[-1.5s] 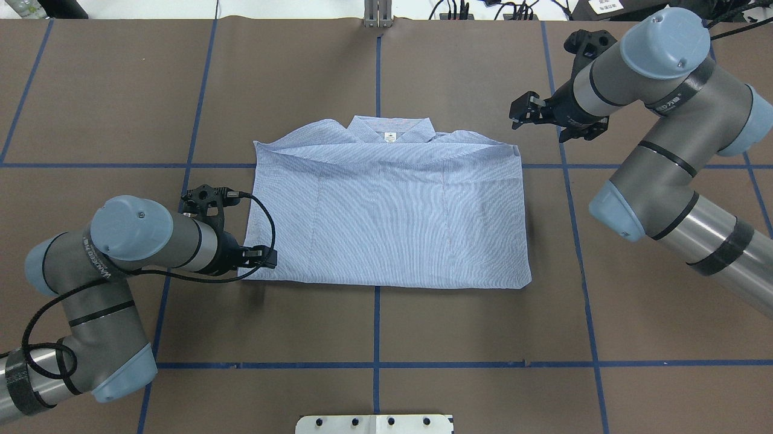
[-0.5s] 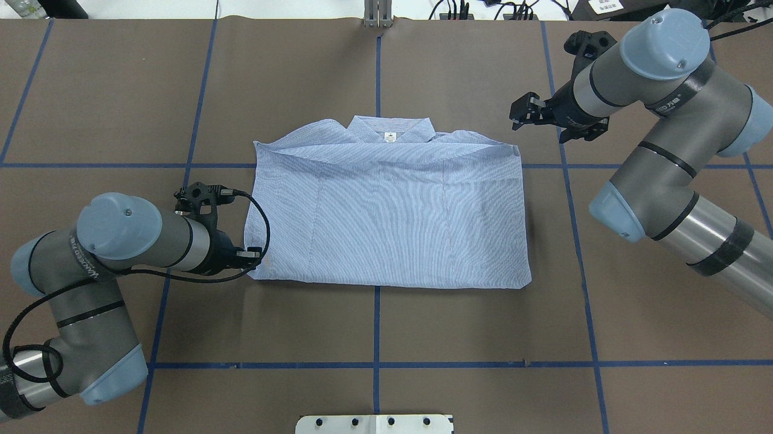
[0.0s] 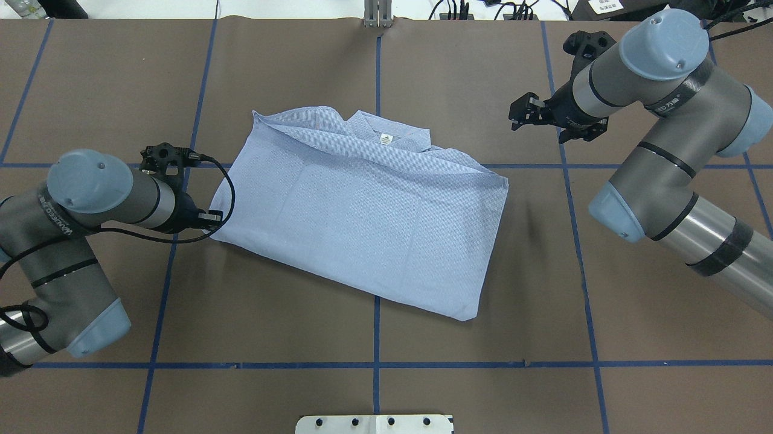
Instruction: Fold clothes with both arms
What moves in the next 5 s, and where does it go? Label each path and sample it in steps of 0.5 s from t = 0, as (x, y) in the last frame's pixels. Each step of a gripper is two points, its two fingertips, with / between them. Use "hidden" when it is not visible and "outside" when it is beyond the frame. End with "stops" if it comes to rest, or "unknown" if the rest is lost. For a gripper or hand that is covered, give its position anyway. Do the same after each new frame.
light blue striped shirt: (365, 210) (351, 199) (337, 188) stops
robot's left gripper: (211, 223)/(212, 223) (199, 158)/(199, 158) (224, 116)/(224, 116) (236, 95)/(242, 96) (204, 100)/(240, 106) (184, 116)/(225, 120) (210, 185)/(252, 179) (254, 264)/(297, 253) (274, 312)/(315, 293) (283, 326)/(322, 301) (296, 326)/(332, 303)
robot's right gripper: (514, 127)/(557, 139) (512, 126)/(555, 138) (511, 126)/(554, 138) (508, 125)/(551, 137) (482, 127)/(525, 142) (434, 154)/(475, 175) (418, 158)/(460, 178) (446, 132)/(491, 143) (462, 125)/(507, 133) stops

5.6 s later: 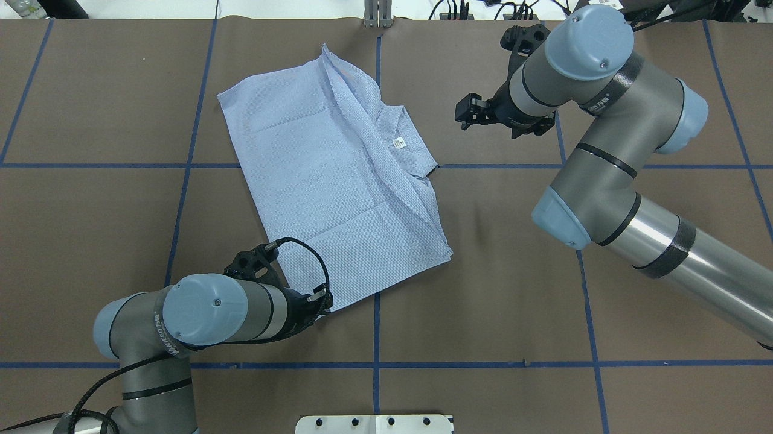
light blue striped shirt: (335, 183) (335, 183) (334, 184) (327, 191) (321, 198) (318, 202) stops
robot's left gripper: (312, 319)/(328, 309) (312, 318)/(325, 310) (320, 314)/(320, 314) (306, 319)/(306, 319) (256, 328)/(256, 327) (242, 330)/(242, 330) (237, 323)/(265, 321) (222, 302)/(269, 296) (186, 273)/(232, 274) (165, 258)/(210, 263) (164, 258)/(209, 263)
robot's right gripper: (464, 126)/(510, 134) (464, 126)/(510, 134) (466, 127)/(512, 135) (470, 130)/(515, 138) (468, 133)/(514, 141) (463, 140)/(509, 149) (448, 146)/(493, 156) (404, 135)/(450, 143) (360, 120)/(405, 124) (336, 135)/(379, 130) (338, 141)/(377, 127)

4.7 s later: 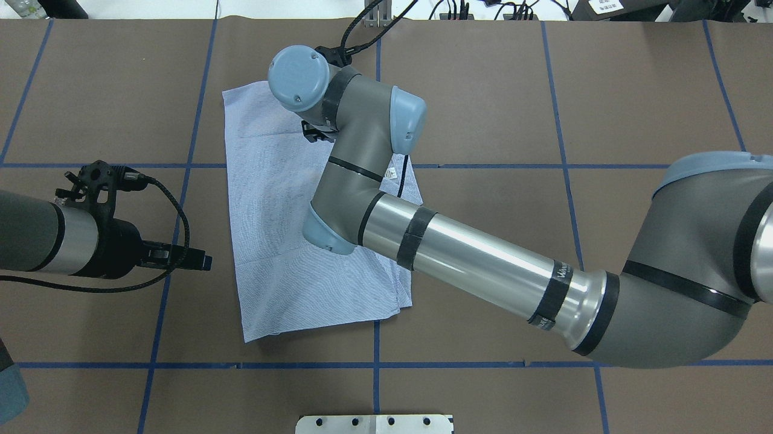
robot's left gripper: (165, 258)/(209, 263) (164, 258)/(209, 263) (166, 258)/(210, 263) (167, 258)/(212, 263) (171, 262)/(216, 265) (172, 262)/(217, 265) (173, 262)/(218, 266) (174, 263)/(218, 266) (174, 263)/(219, 267) (188, 269)/(233, 262) (218, 300)/(262, 279)
robot's right gripper: (334, 139)/(375, 129) (342, 142)/(380, 127) (338, 144)/(375, 130) (344, 142)/(380, 125) (398, 134)/(433, 111) (418, 127)/(456, 105) (367, 163)/(408, 151) (375, 190)/(415, 176) (424, 194)/(462, 174) (416, 171)/(463, 164) (399, 198)/(442, 216)

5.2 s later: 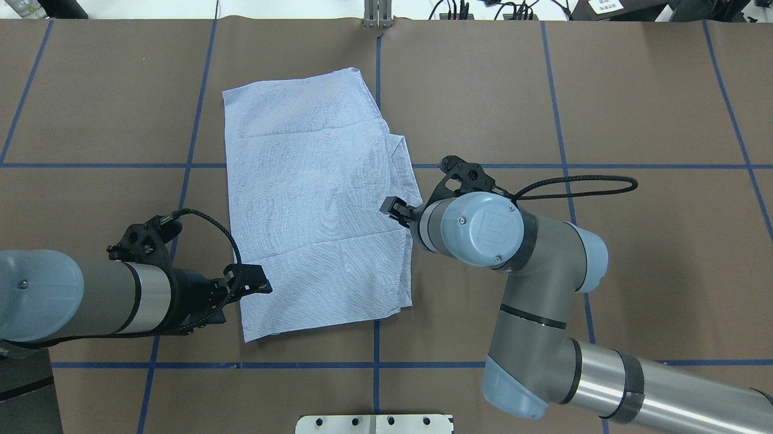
robot's left gripper: (226, 313)/(268, 287) (230, 325)/(270, 295) (231, 329)/(271, 298) (231, 329)/(272, 299) (232, 329)/(272, 299) (232, 329)/(272, 299) (232, 329)/(272, 299) (231, 330)/(271, 299) (240, 354)/(276, 319) (239, 354)/(271, 323) (243, 344)/(265, 323)
robot's right gripper: (394, 214)/(434, 237) (388, 238)/(417, 268) (386, 265)/(411, 294) (392, 279)/(413, 302) (391, 283)/(413, 306) (391, 284)/(413, 307) (389, 288)/(399, 300) (388, 291)/(389, 292) (386, 286)/(387, 287) stops

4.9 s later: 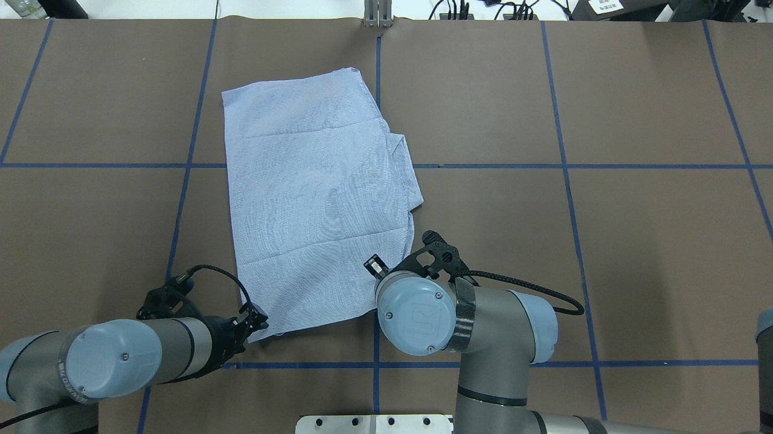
light blue striped shirt: (318, 203) (318, 203) (321, 205) (327, 209) (348, 249) (364, 281) (365, 264) (364, 240) (365, 232) (367, 216) (369, 213)
robot's left gripper: (243, 344)/(265, 322) (248, 342)/(265, 325) (266, 335)/(271, 331) (272, 333)/(272, 333) (284, 340)/(285, 340) (279, 378)/(279, 377) (293, 278)/(293, 278) (280, 211)/(280, 211) (285, 193)/(285, 193) (293, 176)/(293, 176) (283, 161)/(309, 152)
robot's right gripper: (390, 283)/(391, 284) (389, 283)/(390, 284) (390, 283)/(391, 284) (399, 285)/(401, 286) (409, 325)/(411, 326) (435, 355)/(437, 357) (443, 277)/(445, 278) (434, 216)/(435, 217) (426, 191)/(427, 192) (421, 172)/(424, 173) (397, 134)/(425, 151)

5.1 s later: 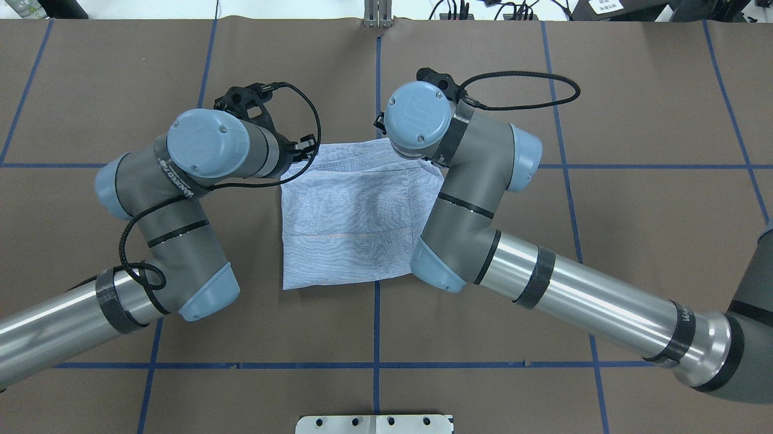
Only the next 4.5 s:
robot's left gripper: (277, 158)/(308, 148) (224, 141)/(269, 138) (103, 126)/(149, 137) outside outside outside outside stops
robot's right gripper: (395, 129)/(426, 148) (386, 132)/(428, 151) (480, 108)/(530, 110) (673, 102)/(722, 92) outside outside outside outside outside outside

